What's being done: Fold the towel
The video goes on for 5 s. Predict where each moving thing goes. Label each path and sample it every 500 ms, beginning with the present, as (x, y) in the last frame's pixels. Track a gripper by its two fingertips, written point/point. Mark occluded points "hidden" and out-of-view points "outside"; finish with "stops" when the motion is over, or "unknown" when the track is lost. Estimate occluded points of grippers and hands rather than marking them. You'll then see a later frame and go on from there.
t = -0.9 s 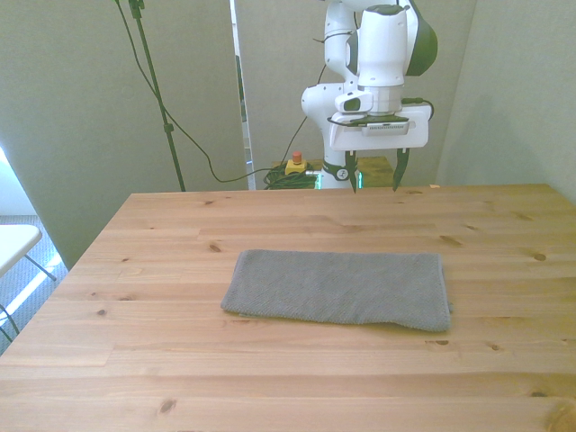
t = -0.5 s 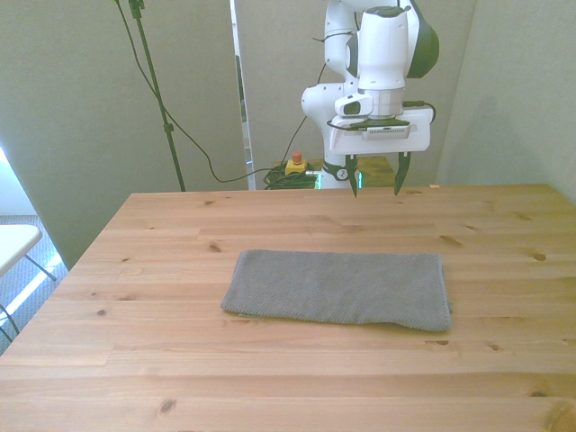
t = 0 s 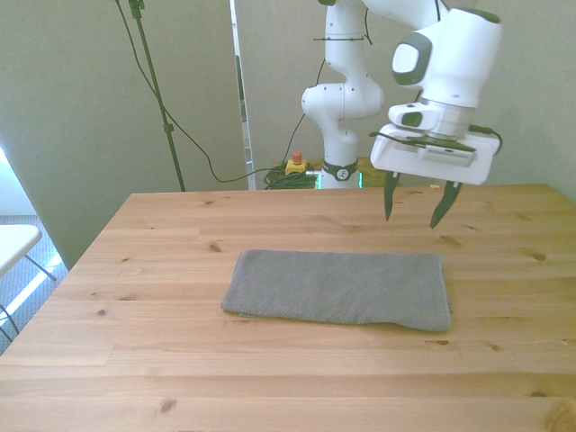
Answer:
gray towel: (339, 288) (339, 288) (339, 288) (339, 288) (339, 288) (339, 288) (340, 288) (341, 287) (350, 283) (351, 278) (336, 272)
gripper: (385, 214)/(426, 220) (428, 234)/(466, 253) (441, 261)/(475, 283) (434, 272)/(468, 294) (420, 273)/(453, 296) (414, 274)/(448, 295) (416, 280)/(436, 292) (417, 285)/(427, 290) (431, 273)/(431, 273) (416, 242)/(416, 242) (362, 222)/(362, 222)

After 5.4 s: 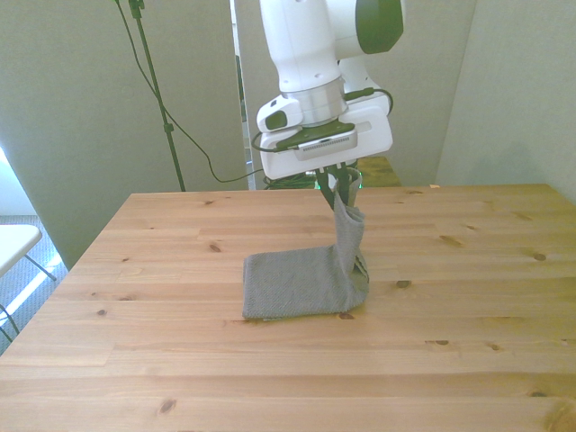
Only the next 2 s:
gray towel: (324, 267) (305, 262) (294, 270) (291, 275) (291, 276)
gripper: (340, 211)/(340, 211) (300, 209)/(300, 209) (269, 246)/(270, 246) (254, 237)/(271, 234) (285, 173)/(318, 170)

